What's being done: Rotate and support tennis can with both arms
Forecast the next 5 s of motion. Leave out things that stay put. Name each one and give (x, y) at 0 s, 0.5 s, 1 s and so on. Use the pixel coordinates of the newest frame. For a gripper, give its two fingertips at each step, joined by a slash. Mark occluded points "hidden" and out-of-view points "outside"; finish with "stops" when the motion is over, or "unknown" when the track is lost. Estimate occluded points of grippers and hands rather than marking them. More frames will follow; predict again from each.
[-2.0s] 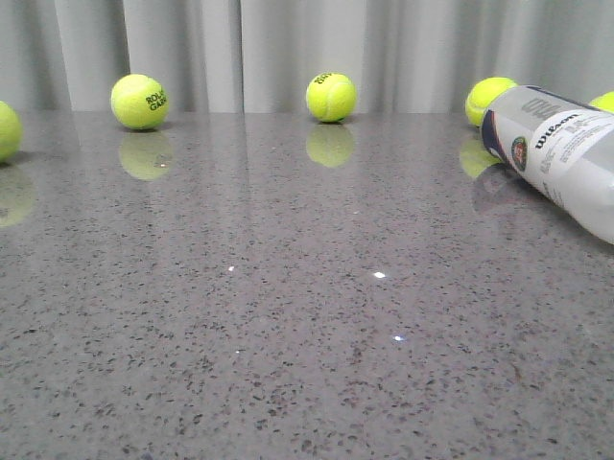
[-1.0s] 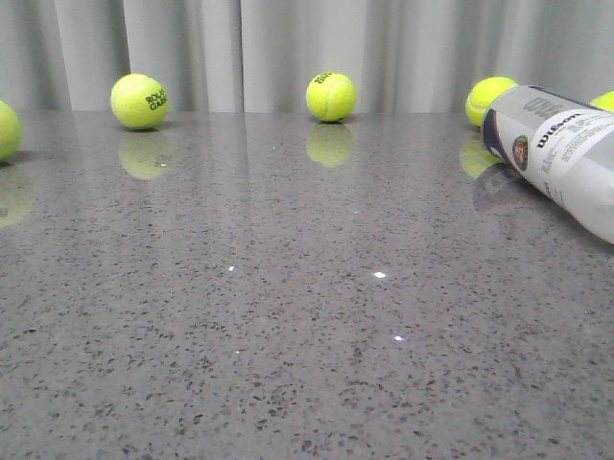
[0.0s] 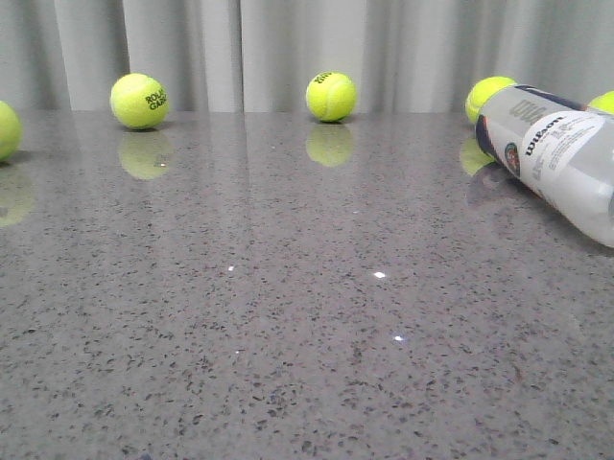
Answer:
white Wilson tennis ball can: (555, 160) (555, 160) (560, 158) (506, 81) (400, 92) (336, 170) (340, 176) (351, 195) (374, 234) (381, 245) (355, 203)
robot's right gripper: outside outside (594, 186)/outside (563, 113)/outside (441, 152)/(438, 122) (404, 223)/(388, 187) (411, 228)/(389, 185) (442, 120)/(431, 93) (493, 87)/(493, 87) outside outside

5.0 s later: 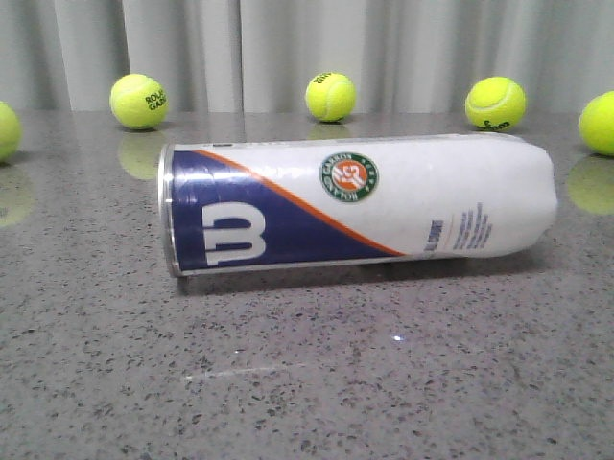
white Wilson tennis ball can: (355, 203) (342, 181) (347, 188) (364, 215) (375, 233) (355, 202) (347, 175) (343, 133) (308, 18) (180, 7) (213, 41)
robot's left gripper: outside outside outside outside (58, 153)/(95, 39) (181, 182)/(212, 88) (283, 155)/(296, 106) (295, 94)/(297, 89) outside outside outside

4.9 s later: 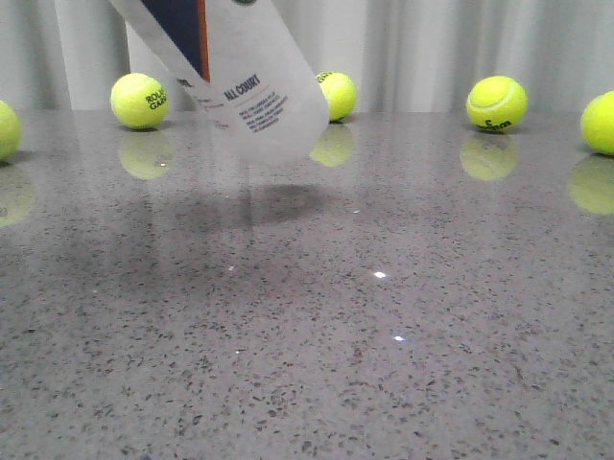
white Wilson tennis ball can: (216, 34) (200, 69) (201, 56) (219, 60) (224, 61) stops
robot's left gripper: outside outside outside outside outside outside (34, 33)/(34, 33) outside outside outside outside

